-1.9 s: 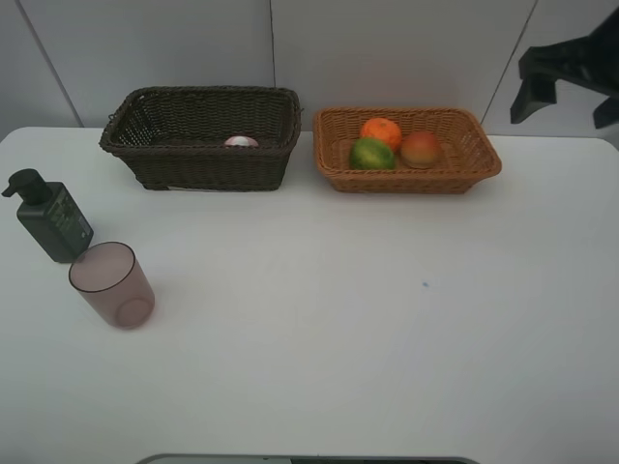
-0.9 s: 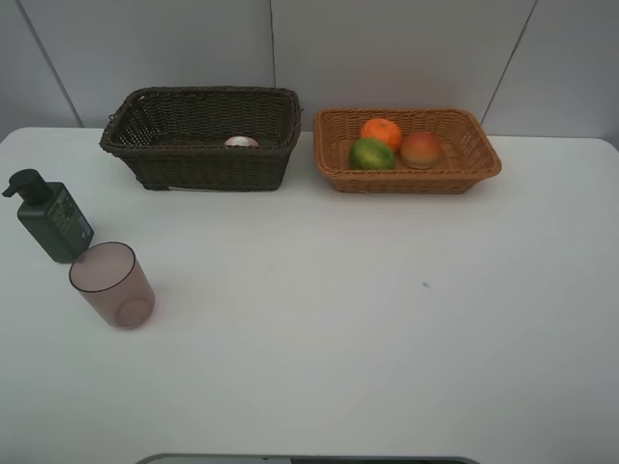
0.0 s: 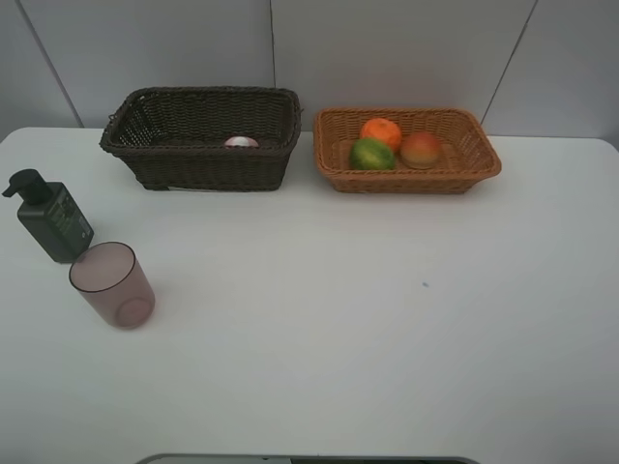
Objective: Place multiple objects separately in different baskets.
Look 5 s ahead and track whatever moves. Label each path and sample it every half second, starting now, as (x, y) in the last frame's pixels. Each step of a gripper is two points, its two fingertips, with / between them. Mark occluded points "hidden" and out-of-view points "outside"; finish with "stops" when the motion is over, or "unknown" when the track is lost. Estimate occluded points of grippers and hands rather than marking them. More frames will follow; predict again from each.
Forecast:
left gripper: outside outside outside outside outside outside outside (14, 147)/(0, 145) (41, 171)/(0, 171) (68, 194)/(2, 196) (74, 204)/(16, 205)

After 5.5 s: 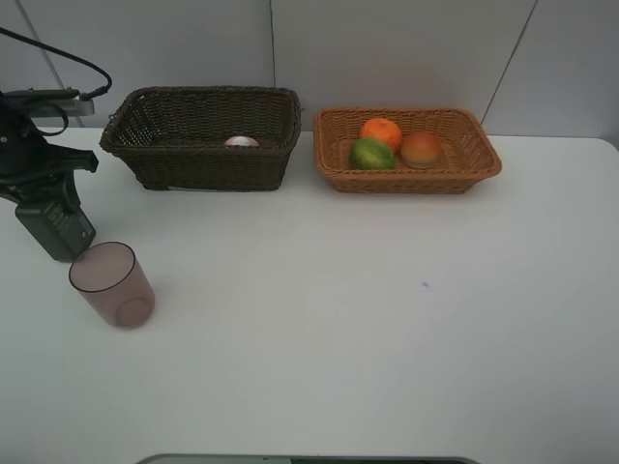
dark green pump bottle: (52, 218) (52, 218) (65, 163) (107, 58) (159, 92) (176, 118) (181, 125) (186, 124) stops
left gripper: (75, 212)/(32, 212) (76, 212)/(32, 212) (91, 156)/(46, 155) (132, 51)/(90, 48) (180, 90)/(140, 86) (194, 118)/(156, 114) (198, 127)/(160, 122) (203, 118)/(152, 113) (187, 113)/(126, 105) (165, 136)/(96, 121) (146, 249)/(75, 220)

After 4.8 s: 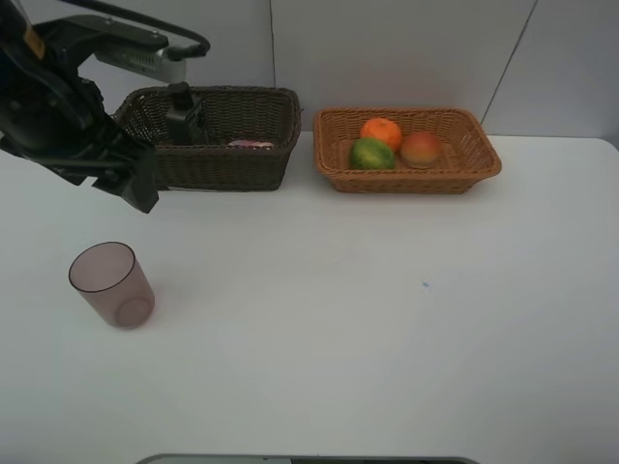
translucent pink cup: (112, 285) (112, 285) (112, 285) (112, 285) (112, 285) (112, 287) (112, 289) (112, 270) (110, 203) (108, 135) (111, 84)
left gripper: (149, 212)/(77, 185) (144, 293)/(77, 266) (154, 313)/(89, 288) (165, 318)/(99, 294) (168, 322)/(103, 297) (159, 318)/(109, 298) (147, 311)/(117, 299) (147, 292)/(118, 280) (145, 222)/(120, 212) (143, 150)/(123, 143) (144, 94)/(128, 89)

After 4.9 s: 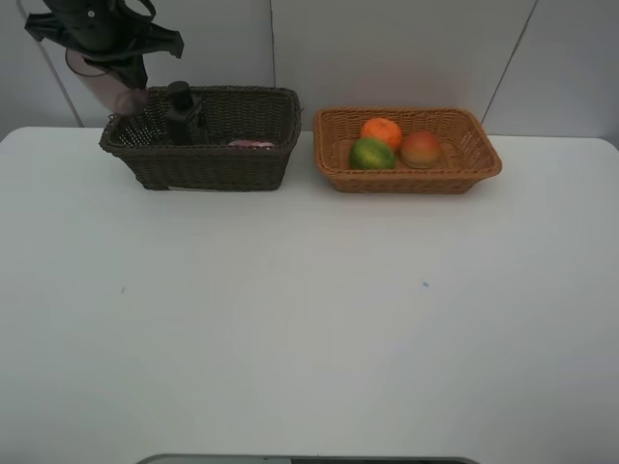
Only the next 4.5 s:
translucent pink cup: (106, 78) (131, 112) (141, 133) (150, 141) stops
left gripper: (141, 89)/(125, 84) (157, 115)/(140, 111) (162, 119)/(140, 115) (169, 106)/(114, 101) (119, 68)/(64, 64) outside outside outside outside outside

